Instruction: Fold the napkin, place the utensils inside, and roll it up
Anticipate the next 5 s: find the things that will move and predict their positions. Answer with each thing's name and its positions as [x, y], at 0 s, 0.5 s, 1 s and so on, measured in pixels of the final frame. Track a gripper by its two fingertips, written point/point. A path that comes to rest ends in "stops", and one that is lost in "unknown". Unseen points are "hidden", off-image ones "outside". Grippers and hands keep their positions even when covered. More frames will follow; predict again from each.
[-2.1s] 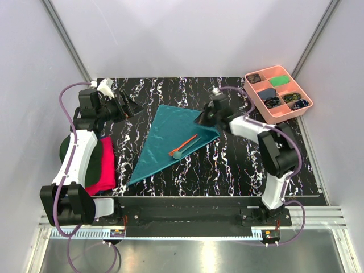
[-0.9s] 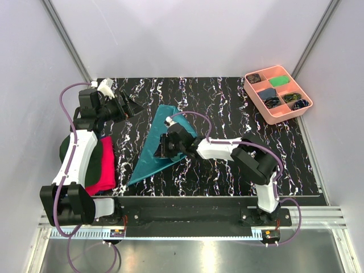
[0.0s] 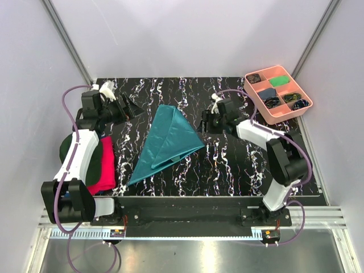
teal cloth napkin: [166, 143] [166, 143] [170, 144] [173, 144] [189, 146] [197, 146] stops
teal plastic spoon: [183, 152] [183, 152] [185, 155] [187, 157] [201, 160] [207, 162] stops
robot's left gripper: [131, 116]/[143, 111] [131, 116]/[143, 111] [131, 116]/[143, 111] [133, 117]/[145, 111] [147, 129]/[161, 126] [139, 166]/[147, 161] [140, 175]/[145, 171] [141, 177]/[147, 172] [143, 178]/[148, 173] [145, 177]/[147, 175] [148, 167]/[148, 167]
robot's right gripper: [196, 131]/[206, 131] [199, 138]/[204, 139] [199, 142]/[201, 142] [206, 147]/[206, 147] [228, 154]/[229, 155] [224, 147]/[234, 153] [223, 143]/[233, 149] stops

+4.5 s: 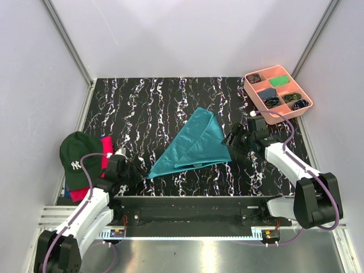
teal cloth napkin: [197, 146] [197, 146] [200, 144] [204, 143] [206, 141] [206, 140] [206, 139] [204, 139] [201, 138] stops
robot's left gripper: [145, 177]/[146, 176] [149, 162]/[149, 162] [185, 140]/[185, 140] [215, 146]/[215, 146] [228, 150]/[228, 150] [228, 154]/[228, 154] [228, 157]/[228, 157] [229, 158]/[229, 158] [224, 149]/[235, 155] [203, 145]/[215, 149] [170, 143]/[182, 142]
robot's right gripper: [222, 143]/[232, 149] [222, 143]/[232, 149] [222, 143]/[232, 148] [224, 144]/[234, 149] [226, 143]/[236, 149] [226, 143]/[236, 149] [227, 144]/[237, 150] [228, 144]/[238, 150] [231, 140]/[242, 147] [224, 150]/[234, 155] [223, 150]/[227, 153]

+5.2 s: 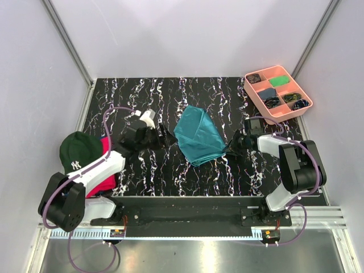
teal cloth napkin: [200, 137] [199, 142] [197, 145] [195, 143] [195, 143] [195, 143] [195, 143] [196, 144] [195, 144] stops
robot's left gripper: [165, 142]/[177, 140] [160, 147]/[171, 144] [166, 166]/[173, 163] [169, 163]/[176, 159] [171, 160]/[176, 158] [174, 160]/[176, 159] [175, 161]/[175, 161] [176, 162]/[176, 162] [174, 157]/[174, 157] [170, 161]/[171, 161] [170, 161]/[170, 161]
robot's right gripper: [224, 151]/[225, 152] [219, 162]/[219, 162] [209, 169]/[209, 169] [207, 168]/[207, 168] [207, 168]/[207, 168] [207, 167]/[207, 167] [208, 167]/[208, 167] [212, 163]/[219, 167] [186, 170]/[197, 163] [178, 175]/[187, 164] [181, 169]/[184, 164]

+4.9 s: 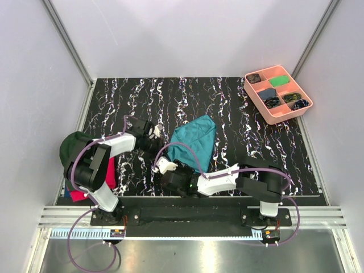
teal cloth napkin: [193, 144] [192, 146] [191, 148] [190, 152] [190, 153] [192, 152] stops
robot's left gripper: [170, 161]/[170, 161] [166, 162]/[171, 160] [153, 150]/[162, 146] [151, 152]/[161, 149] [153, 150]/[163, 148] [158, 152]/[168, 151] [168, 162]/[177, 162] [181, 159]/[188, 157] [176, 151]/[184, 150] [169, 145]/[178, 145] [164, 152]/[174, 152]
robot's right gripper: [180, 170]/[185, 164] [181, 166]/[181, 166] [182, 169]/[182, 169] [176, 167]/[176, 167] [178, 166]/[178, 166] [182, 163]/[182, 163] stops

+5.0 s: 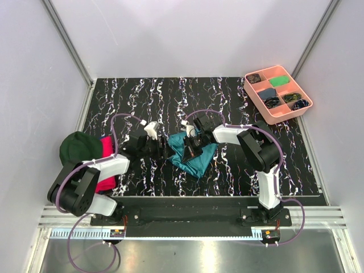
robot's left gripper: [164, 151]/[174, 152] [164, 150]/[174, 151] [168, 146]/[175, 147] [172, 149]/[173, 149] [172, 149]/[172, 149] stops
robot's right gripper: [183, 162]/[183, 162] [183, 162]/[183, 162] [183, 162]/[183, 162] [183, 162]/[183, 162] [182, 160]/[186, 160] [182, 156]/[188, 153] [185, 170]/[191, 168] [191, 169]/[197, 168] [195, 172]/[201, 171] [180, 165]/[188, 158] [179, 171]/[186, 160]

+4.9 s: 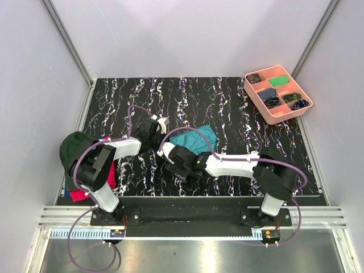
teal cloth napkin: [194, 151] [195, 152] [194, 153] [190, 159] [189, 162] [189, 163] [190, 163] [190, 163] [190, 162] [189, 167] [190, 168]
robot's left gripper: [173, 152]/[173, 152] [174, 152]/[174, 152] [173, 152]/[177, 152] [158, 151]/[170, 149] [157, 158]/[168, 156] [164, 160]/[170, 159] [168, 162]/[168, 162] [168, 163]/[168, 163] [167, 163]/[169, 163] [158, 160]/[167, 159] [161, 159]/[170, 159]
robot's right gripper: [179, 171]/[186, 161] [178, 168]/[183, 160] [179, 165]/[180, 164] [174, 171]/[175, 171] [173, 174]/[174, 173] [174, 174]/[174, 173] [173, 176]/[176, 172] [175, 179]/[181, 170] [176, 174]/[178, 172] [173, 178]/[174, 177] [177, 180]/[177, 180]

